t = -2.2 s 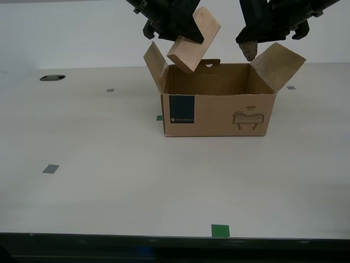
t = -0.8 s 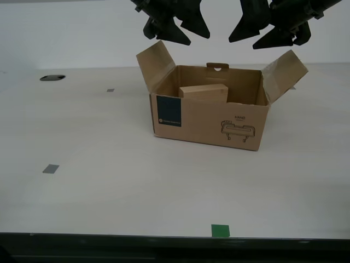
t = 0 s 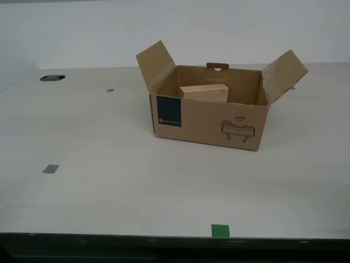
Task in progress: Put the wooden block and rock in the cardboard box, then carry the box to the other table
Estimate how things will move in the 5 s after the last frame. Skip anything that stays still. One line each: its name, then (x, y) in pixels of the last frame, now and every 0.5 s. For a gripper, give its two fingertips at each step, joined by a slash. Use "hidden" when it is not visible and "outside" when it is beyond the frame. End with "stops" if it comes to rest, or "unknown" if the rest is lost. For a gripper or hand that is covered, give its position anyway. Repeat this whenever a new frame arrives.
left gripper: outside (135, 16)/(157, 9) (133, 45)/(154, 36) (138, 62)/(160, 55) (143, 68)/(166, 62) (148, 75)/(172, 70) (153, 75)/(178, 71) (155, 75)/(176, 71) (161, 73)/(170, 72) (163, 74)/(166, 73) (162, 70)/(165, 69)
right gripper: outside outside (292, 33)/(331, 47) (284, 43)/(322, 54) (270, 58)/(308, 66) (257, 72)/(294, 77) (257, 77)/(293, 83) (254, 76)/(289, 86) (263, 79)/(278, 83) (267, 81)/(270, 82) (267, 74)/(270, 75)

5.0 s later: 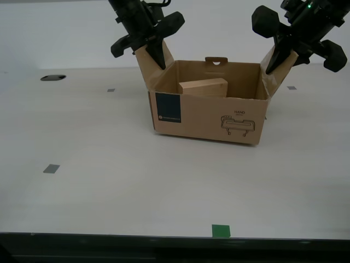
cardboard box: (211, 96) (210, 90) (209, 84) (218, 78) (224, 74) (222, 75) (224, 78) stops
wooden block: (203, 92) (201, 86) (199, 79) (203, 75) (205, 71) (204, 71) (206, 75) stops
left gripper: (162, 70)/(165, 69) (160, 61)/(162, 61) (157, 53)/(159, 52) (162, 50)/(164, 50) (165, 48)/(168, 47) (163, 46)/(165, 46) (165, 45)/(167, 45) stops
right gripper: (267, 74)/(270, 75) (268, 68)/(271, 69) (269, 62)/(271, 64) (273, 50)/(276, 51) (276, 41)/(279, 42) (276, 46)/(279, 47) (280, 51)/(283, 52) stops

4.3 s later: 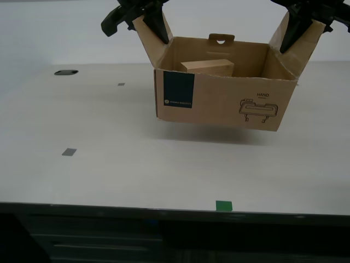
cardboard box: (224, 78) (224, 79) (223, 80) (223, 81) (223, 81) (224, 82) (224, 83) (223, 85) (218, 75) (218, 70) (221, 72)
wooden block: (207, 73) (207, 74) (208, 75) (208, 76) (208, 78) (208, 79) (208, 79) (208, 80) (205, 68) (204, 63) (204, 66)
left gripper: (166, 44)/(168, 44) (166, 45)/(168, 44) (165, 45)/(168, 45) (165, 45)/(167, 45) (165, 47)/(167, 46) (164, 48)/(166, 48) (164, 48)/(167, 48) (164, 50)/(166, 49) (161, 33)/(163, 33) (160, 26)/(162, 25) (159, 33)/(161, 32)

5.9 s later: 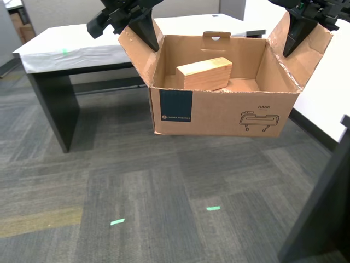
left gripper: (156, 51)/(158, 51) (157, 50)/(159, 49) (160, 46)/(162, 46) (160, 45)/(162, 45) (159, 47)/(161, 47) stops

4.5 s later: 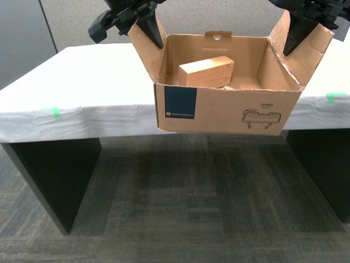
cardboard box: (225, 78) (225, 78) (225, 78) (226, 77) (221, 81) (218, 82) (216, 83) (210, 82) (203, 80) (197, 79) (195, 87)
wooden block: (206, 74) (207, 73) (207, 73) (207, 73) (200, 76) (197, 79) (200, 81) (197, 80) (194, 78) (190, 77) (188, 86)
speckled rock: (226, 91) (226, 91) (226, 91) (226, 90) (221, 94) (217, 96) (218, 95) hidden hidden hidden hidden
left gripper: (160, 49)/(162, 49) (161, 48)/(164, 47) (161, 47)/(164, 47) (162, 47)/(164, 46) (154, 50)/(156, 50) (151, 52)/(153, 52) (153, 58)/(155, 57) (152, 58)/(154, 58) (149, 58)/(152, 58) (147, 58)/(149, 58) (147, 62)/(149, 62)
right gripper: (284, 55)/(287, 56) (284, 55)/(287, 56) (285, 55)/(288, 56) (285, 55)/(288, 56) (280, 59)/(283, 60) (274, 61)/(277, 62) (268, 58)/(271, 59) (259, 56)/(262, 57) (250, 54)/(252, 55) (241, 53)/(243, 54) (238, 66)/(240, 66)

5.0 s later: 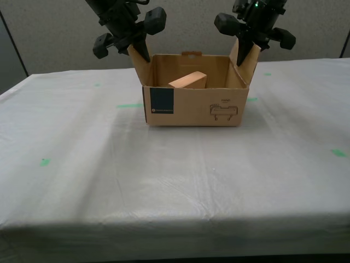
wooden block: (188, 86) (189, 85) (189, 88) (191, 93) stops
left gripper: (147, 62)/(149, 62) (148, 63)/(150, 63) (146, 65)/(149, 64) (139, 67)/(153, 63) (136, 72)/(157, 63) (132, 69)/(157, 60) (125, 52)/(151, 42) outside outside outside outside
right gripper: (238, 66)/(240, 66) (240, 65)/(242, 65) (239, 65)/(242, 66) (236, 65)/(254, 66) (230, 63)/(260, 65) (232, 56)/(263, 59) (235, 33)/(266, 38) outside outside outside outside

